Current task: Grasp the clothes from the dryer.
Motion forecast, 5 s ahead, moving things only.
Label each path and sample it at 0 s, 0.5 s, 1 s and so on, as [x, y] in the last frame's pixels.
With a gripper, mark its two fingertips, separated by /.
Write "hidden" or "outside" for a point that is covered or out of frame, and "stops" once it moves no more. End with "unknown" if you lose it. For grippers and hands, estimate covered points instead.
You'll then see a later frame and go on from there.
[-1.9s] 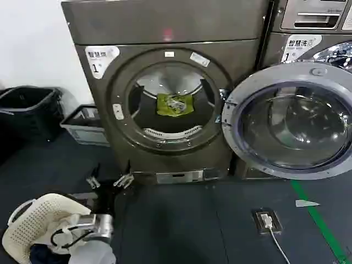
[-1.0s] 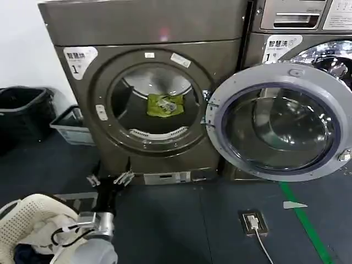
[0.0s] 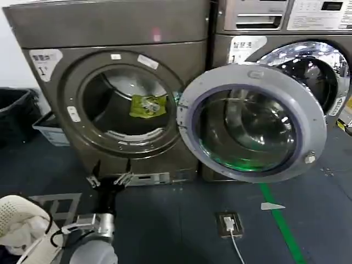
green printed garment: [148, 106] [149, 109] [150, 112] [149, 117] [148, 122] [147, 128] [146, 134] [146, 143] [140, 152] [138, 155] hidden
robot's left gripper: [108, 162]/[131, 160] [107, 158]/[130, 156] [107, 157]/[130, 156] [106, 156]/[129, 156] [105, 155]/[128, 154] [106, 154]/[128, 154] [105, 154]/[128, 154] [105, 153]/[128, 152] [109, 150]/[131, 150] [108, 148]/[130, 147] [107, 147]/[129, 146]

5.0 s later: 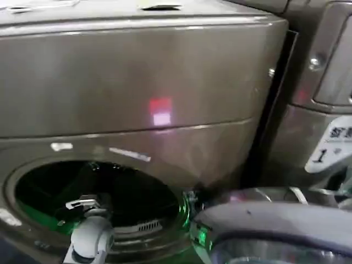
robot's left gripper: [107, 147]/[129, 146] [113, 146]/[133, 145] [119, 132]/[137, 132] [128, 120]/[144, 122] [150, 131]/[160, 141] [142, 148]/[144, 162] [139, 165]/[139, 166] [140, 170]/[140, 170] [154, 144]/[154, 144] [129, 123]/[129, 123] [117, 129]/[117, 129]

